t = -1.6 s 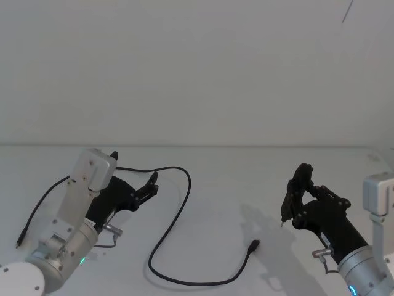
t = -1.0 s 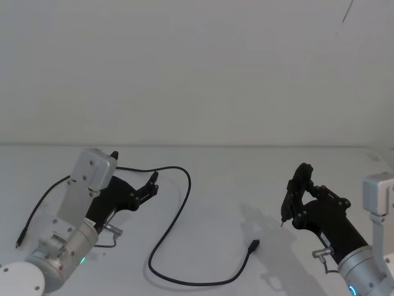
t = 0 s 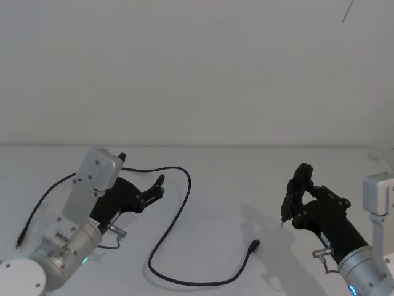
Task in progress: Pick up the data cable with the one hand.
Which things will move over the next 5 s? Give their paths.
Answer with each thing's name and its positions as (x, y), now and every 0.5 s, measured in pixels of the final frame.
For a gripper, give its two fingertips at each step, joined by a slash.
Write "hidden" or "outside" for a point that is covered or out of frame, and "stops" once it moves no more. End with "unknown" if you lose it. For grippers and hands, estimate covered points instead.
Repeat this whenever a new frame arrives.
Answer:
black voltage tester pen: (295, 191) (295, 190) (295, 188) (295, 188) (295, 188) (295, 190) (295, 191) (295, 191) (298, 185) (303, 171) (309, 157)
robot's left gripper: (126, 152)/(163, 175) (150, 166)/(184, 194) (179, 192)/(206, 228) (197, 225)/(222, 265) (204, 242)/(230, 281) (207, 250)/(233, 287) (212, 254)/(234, 285) (218, 262)/(228, 277) (221, 269)/(223, 272) (222, 265)/(224, 268) (224, 260)/(225, 263)
robot's right gripper: (292, 180)/(304, 177) (292, 180)/(304, 177) (292, 180)/(304, 177) (292, 180)/(304, 177) (292, 180)/(304, 177) (292, 180)/(304, 177) (292, 180)/(304, 177) (292, 180)/(304, 177) (292, 180)/(304, 177) (297, 171)/(309, 168) (306, 144)/(318, 141)

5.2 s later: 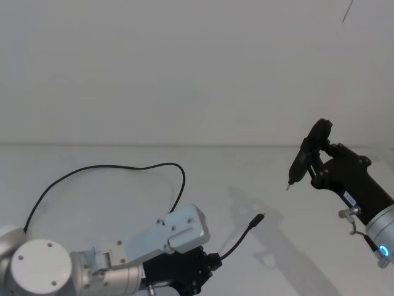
black voltage tester pen: (310, 151) (307, 150) (297, 158) (289, 165) (287, 163) (286, 159) (285, 162) (284, 165) (283, 168) stops
robot's left gripper: (221, 258)/(222, 262) (215, 258)/(216, 262) stops
robot's right gripper: (307, 138)/(319, 135) (304, 137)/(315, 133) (294, 145)/(304, 140) (284, 154)/(293, 149) (283, 149)/(293, 145) (283, 147)/(293, 143) (280, 151)/(290, 147) (280, 152)/(290, 148) stops

